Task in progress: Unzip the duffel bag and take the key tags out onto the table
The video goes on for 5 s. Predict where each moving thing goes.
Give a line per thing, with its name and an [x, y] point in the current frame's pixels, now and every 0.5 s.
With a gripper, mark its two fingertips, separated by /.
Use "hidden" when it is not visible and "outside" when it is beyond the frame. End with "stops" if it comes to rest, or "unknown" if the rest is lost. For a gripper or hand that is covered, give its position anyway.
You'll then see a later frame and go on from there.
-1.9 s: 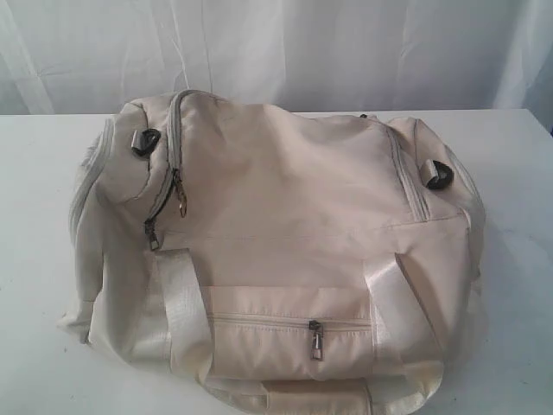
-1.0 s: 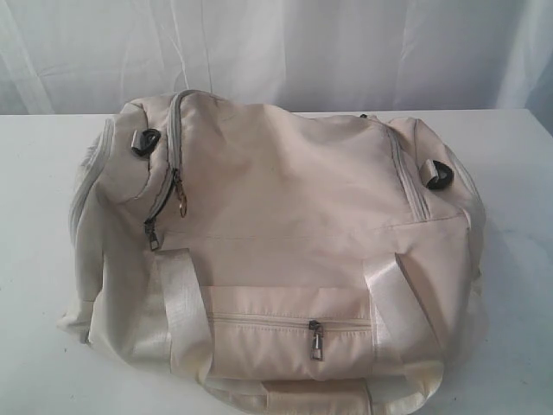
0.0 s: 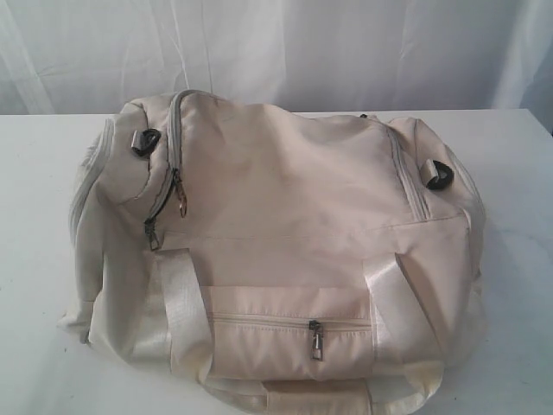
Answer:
beige duffel bag: [273, 247] [273, 247] [273, 247] [273, 247] [273, 247] [273, 247] [273, 248] [269, 254] [249, 259] [228, 264] [222, 270]
robot's left gripper: outside outside outside/[15, 91] [40, 127]/[71, 122] [43, 138]/[87, 129] [93, 159]/[134, 155] [133, 179]/[145, 176] [102, 185]/[109, 185] [46, 175]/[53, 174] [6, 167]/[14, 165] outside/[9, 184]
robot's right gripper: outside outside [460, 78]/[460, 78] [409, 148]/[423, 145] [367, 158]/[435, 147] [366, 182]/[423, 188] [391, 184]/[400, 185] [446, 174]/[451, 174] [455, 161]/[461, 161] [423, 178]/[490, 175] [399, 101]/[467, 100]

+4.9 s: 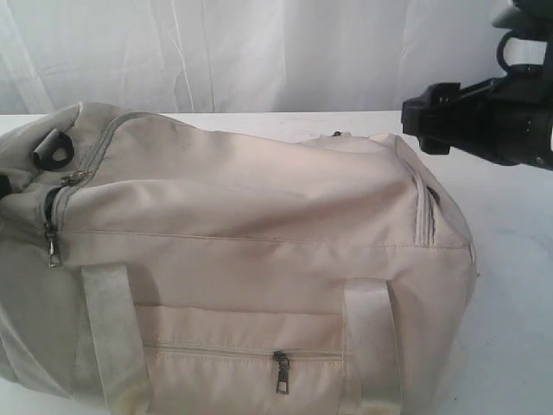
beige duffel bag: [222, 270] [221, 271] [221, 271] [221, 271] [225, 270] [231, 268] [245, 266] stops
robot's left gripper: outside/[9, 186] outside/[4, 137] outside/[10, 71] [71, 124]/[108, 117] [85, 134]/[95, 132] [90, 132]/[94, 132] [87, 120]/[90, 120] [80, 121]/[98, 119] [94, 123]/[122, 120] [103, 124]/[126, 121] [107, 120]/[129, 116]
robot's right gripper: [406, 114]/[474, 112] [386, 123]/[450, 121] [371, 151]/[429, 148] [364, 162]/[418, 161] [387, 163]/[394, 163] [453, 130]/[454, 130] [478, 114]/[498, 118] [409, 64]/[468, 56] [171, 146]/[227, 122] [79, 174]/[139, 167] [100, 172]/[138, 176]

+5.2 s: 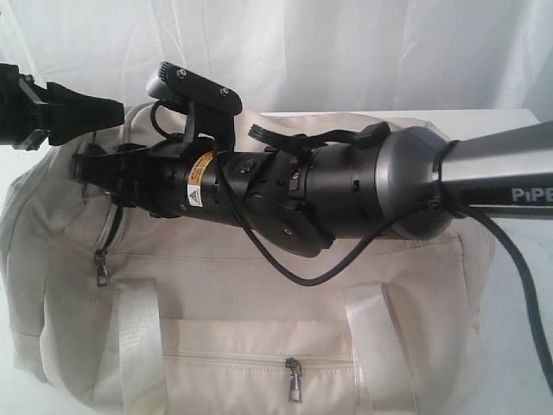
robot's left gripper: [107, 120]/[129, 116] [107, 120]/[129, 115] [108, 120]/[130, 116] [114, 124]/[134, 121] [118, 125]/[137, 128] [115, 122]/[133, 137] [107, 110]/[130, 130] [83, 105]/[118, 125] [110, 107]/[146, 128] [112, 118]/[144, 136] [113, 120]/[144, 139]
robot's right gripper: [100, 173]/[138, 178] [109, 176]/[120, 177] [111, 169]/[112, 169] [130, 132]/[132, 132] [148, 118]/[149, 118] [151, 113]/[152, 113] [163, 91]/[164, 91] [136, 57]/[137, 57] [137, 48]/[139, 48] [140, 50]/[141, 50] [152, 46]/[153, 46]

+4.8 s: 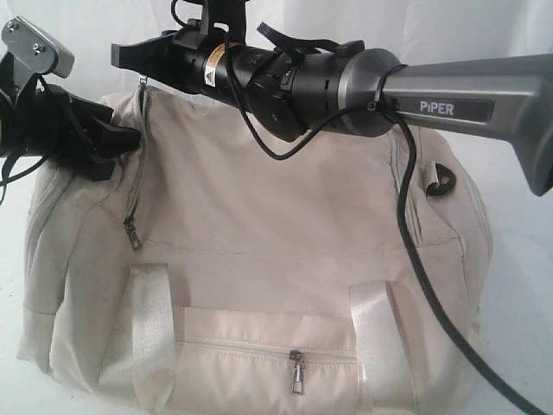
robot's left gripper: [112, 120]/[143, 139] [76, 96]/[118, 119] [61, 78]/[89, 86] [55, 82]/[58, 83] [44, 123]/[72, 119] [59, 148]/[89, 145] [70, 151]/[76, 151] stops
robot's right gripper: [153, 48]/[154, 48] [153, 46]/[154, 47] [154, 45]/[155, 45] [153, 24]/[154, 24] [155, 13]/[156, 13] [182, 60]/[182, 60] [193, 85]/[193, 85] [121, 115]/[142, 78] [122, 109]/[141, 80] [131, 102]/[142, 88] [139, 67]/[139, 66]

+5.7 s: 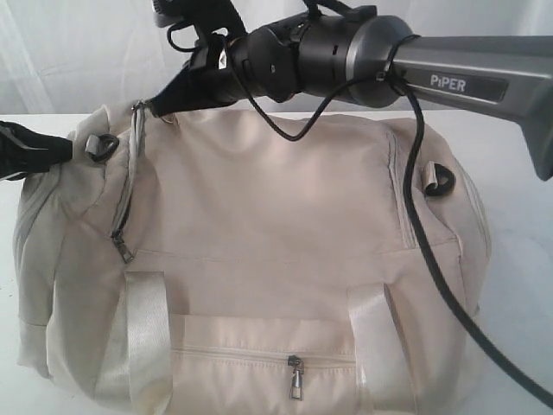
robot's right gripper: [190, 86]/[190, 86] [174, 123]/[191, 97] [151, 146]/[169, 104] [149, 137]/[167, 97] [155, 135]/[173, 97] [165, 135]/[169, 127] [171, 121]/[173, 116] [171, 123]/[173, 119] [171, 131]/[177, 118] [173, 124]/[174, 122] [166, 95]/[167, 94]

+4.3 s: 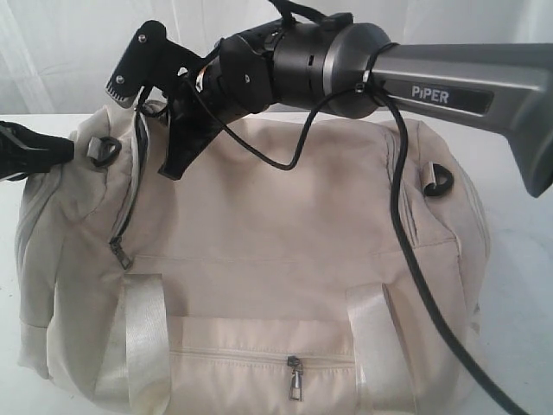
beige duffel bag: [251, 265] [251, 262] [251, 257] [250, 252] [249, 249] [250, 253] [250, 256] [250, 258] stops
robot's right gripper: [173, 125]/[174, 123] [168, 106]/[169, 104] [161, 88]/[162, 86] [149, 66]/[151, 65] [147, 65]/[149, 64] [149, 71]/[150, 71] [144, 90]/[159, 81] [160, 124]/[174, 113] [162, 138]/[171, 122] [151, 152]/[167, 127] [142, 139]/[161, 112]

